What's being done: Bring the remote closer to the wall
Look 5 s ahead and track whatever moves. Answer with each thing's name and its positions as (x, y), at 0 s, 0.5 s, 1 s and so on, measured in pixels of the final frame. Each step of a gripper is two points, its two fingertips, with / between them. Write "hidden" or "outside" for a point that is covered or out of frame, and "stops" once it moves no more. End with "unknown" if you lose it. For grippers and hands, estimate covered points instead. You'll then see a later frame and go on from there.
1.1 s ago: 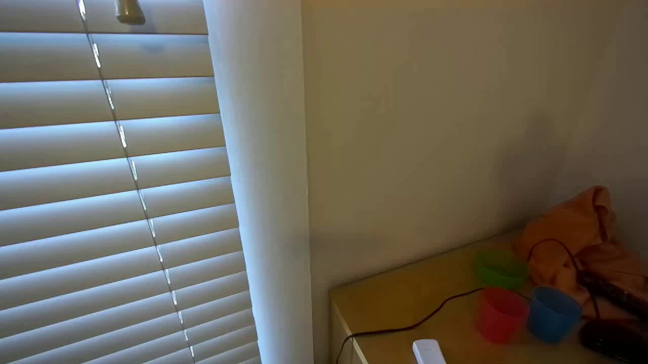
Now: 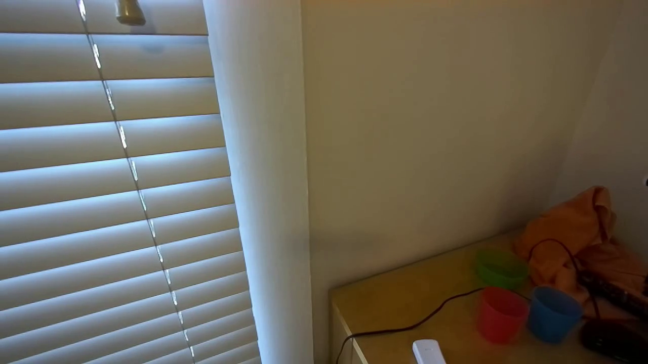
black remote control: (621, 297) (621, 297) (621, 297) (621, 295) (621, 282) (621, 270) (603, 259) (576, 230) (558, 222) (539, 241) (517, 239)
gripper: outside outside outside outside outside outside outside (598, 219)/(616, 239) (585, 212)/(602, 231) (557, 233)/(574, 251) (529, 229)/(543, 246)

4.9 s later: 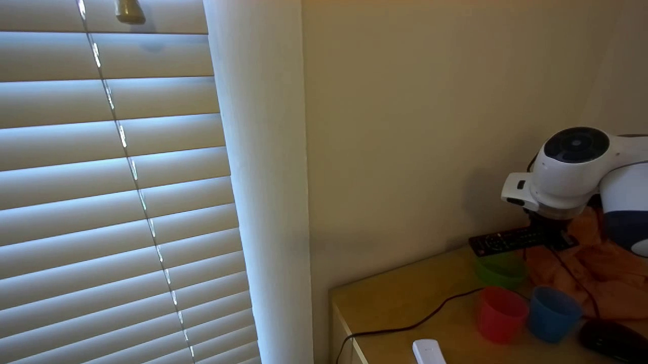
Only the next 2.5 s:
black remote control: (516, 239) (520, 240) (524, 241) (517, 244) (508, 247) (499, 250)
gripper: (535, 227)/(549, 244) (523, 216)/(537, 234) (542, 220)/(559, 239) (532, 242)/(546, 261) (518, 237)/(529, 255) (519, 235)/(542, 264)

